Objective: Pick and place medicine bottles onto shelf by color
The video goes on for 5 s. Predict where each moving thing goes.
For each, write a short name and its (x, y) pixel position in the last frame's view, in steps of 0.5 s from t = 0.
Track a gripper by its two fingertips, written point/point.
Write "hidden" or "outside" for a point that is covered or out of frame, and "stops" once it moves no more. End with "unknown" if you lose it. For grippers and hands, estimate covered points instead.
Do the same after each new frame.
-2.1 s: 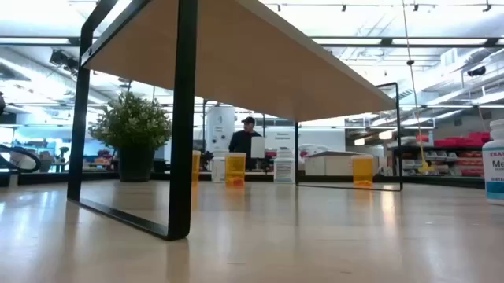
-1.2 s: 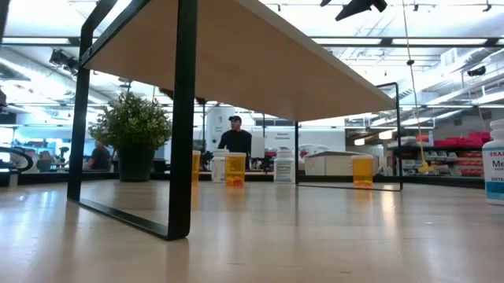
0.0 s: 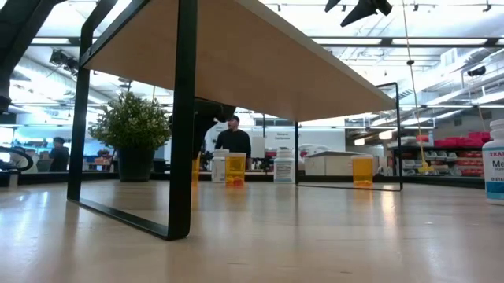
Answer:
orange pill bottle with white cap: (191, 168) (191, 168) (181, 168) (175, 168) (175, 168) (174, 168) (174, 168) (174, 168) (175, 169) (179, 173) (181, 175)
robot's left gripper: (181, 156)/(191, 157) (187, 156)/(193, 157) (178, 137)/(184, 136) (194, 114)/(197, 111) (178, 145)/(188, 144) (171, 159)/(181, 161) (169, 159)/(178, 161) (166, 155)/(172, 156) (177, 108)/(182, 105) (209, 124)/(213, 124) (237, 130)/(244, 128)
robot's right gripper: (325, 11)/(340, 25) (325, 11)/(340, 25) (325, 11)/(340, 25) (324, 7)/(339, 25) (335, 16)/(348, 32) (335, 16)/(348, 32) (335, 16)/(348, 32) (335, 16)/(348, 32) (339, 18)/(352, 34) (347, 20)/(359, 37) (345, 19)/(361, 37)

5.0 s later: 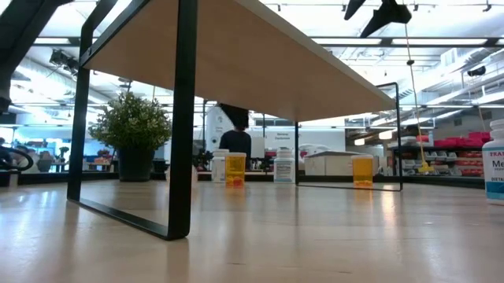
orange pill bottle with white cap: (181, 175) (172, 175) (169, 175) (177, 175) (182, 175) (176, 175) (172, 175) (176, 175) stops
orange bottle with red pills: (235, 170) (235, 170) (235, 170) (235, 170) (228, 157) (210, 117) hidden hidden hidden hidden (139, 6)
robot's left gripper: (237, 130)/(244, 128) (235, 151)/(237, 149) (231, 158)/(233, 160) (234, 159)/(234, 160) (227, 145)/(228, 145) (208, 108)/(211, 104) (188, 54)/(193, 42) (169, 8)/outside (145, 28)/(141, 4) (152, 36)/(149, 15) (166, 16)/outside
robot's right gripper: (345, 19)/(361, 37) (344, 17)/(361, 37) (344, 17)/(361, 36) (344, 17)/(361, 37) (344, 17)/(361, 36) (345, 17)/(360, 36) (346, 18)/(360, 36) (348, 11)/(359, 31) (351, 1)/(359, 23) outside/(361, 20) (378, 13)/(385, 32)

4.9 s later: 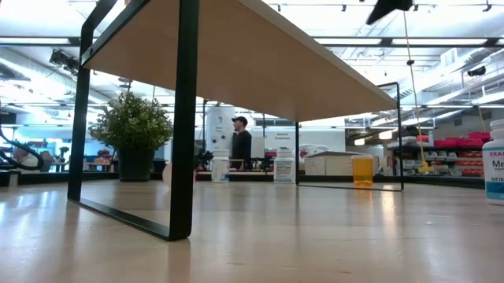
white bottle with teal label: (499, 163) (499, 163) (499, 162) (501, 161) (502, 162) (502, 147) (500, 119) (476, 87) (387, 44) hidden hidden
robot's left gripper: (156, 26)/outside outside outside outside outside outside outside outside outside stops
robot's right gripper: (365, 4)/(371, 25) (452, 18)/(459, 44) outside (495, 125)/outside (494, 131)/outside outside outside (483, 29)/(485, 51) (360, 38)/(365, 48) (305, 67)/(313, 75) (308, 66)/(315, 76)

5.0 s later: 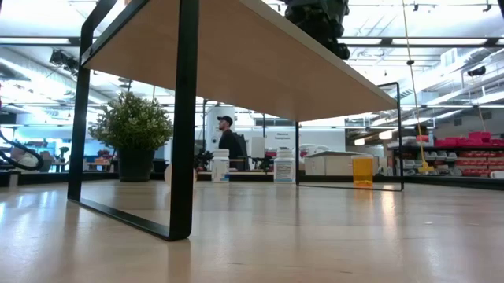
robot's right gripper: (308, 66)/(315, 76) (306, 65)/(317, 78) (302, 35)/(315, 49) (335, 88)/(351, 93) (344, 137)/(362, 140) (350, 157)/(372, 159) (351, 158)/(374, 159) (344, 157)/(366, 159) (348, 170)/(375, 173) (351, 180)/(376, 183) (352, 180)/(369, 182)

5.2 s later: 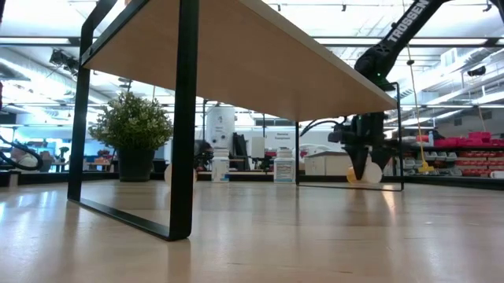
orange pill bottle with white cap: (365, 174) (364, 125) (351, 61) (347, 11) hidden hidden hidden hidden hidden hidden hidden
robot's right gripper: (357, 177)/(371, 179) (364, 123)/(376, 126) (344, 62)/(358, 72) outside outside outside outside outside outside outside outside

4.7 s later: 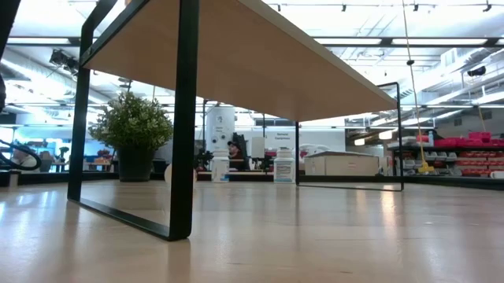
orange pill bottle with white cap: hidden hidden hidden hidden hidden hidden hidden (345, 17) (353, 49) (357, 60) (360, 67)
robot's right gripper: outside outside outside outside outside outside outside (356, 3)/(370, 22) (346, 47)/(361, 60) (343, 63)/(356, 73) (348, 70)/(361, 78)

